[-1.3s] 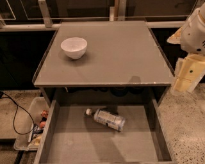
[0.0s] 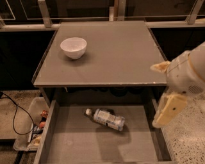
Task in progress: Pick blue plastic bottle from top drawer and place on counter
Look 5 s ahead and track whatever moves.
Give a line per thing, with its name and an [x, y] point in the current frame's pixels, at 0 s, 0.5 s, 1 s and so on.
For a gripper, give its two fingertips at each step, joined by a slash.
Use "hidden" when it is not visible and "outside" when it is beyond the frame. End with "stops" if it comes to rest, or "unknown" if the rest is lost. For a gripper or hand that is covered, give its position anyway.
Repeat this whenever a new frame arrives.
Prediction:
robot gripper with yellow fingers: [151, 68]/[155, 125] [143, 87]/[151, 145] [142, 89]/[150, 146] [132, 96]/[134, 149] [125, 99]/[122, 146] [121, 97]/[115, 139] [118, 99]/[110, 137] [116, 101]/[108, 138] [114, 105]/[106, 134] [111, 110]/[107, 128] [110, 112]/[107, 127]

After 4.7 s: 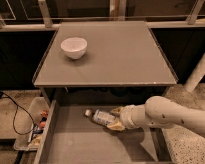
clear plastic bottle with blue label: [106, 119] [108, 120] [114, 120] [124, 113] [129, 93] [129, 72] [125, 59] [123, 53] [124, 60] stops
robot gripper with yellow fingers: [110, 111]/[107, 126] [112, 112]/[109, 127] [119, 113]/[115, 128] [130, 106]/[127, 123] [135, 84]/[133, 102] [136, 63]/[133, 80] [131, 50]/[128, 65] [128, 44]/[125, 58] [129, 51]/[126, 63] [129, 51]/[126, 63] [129, 51]/[125, 66]

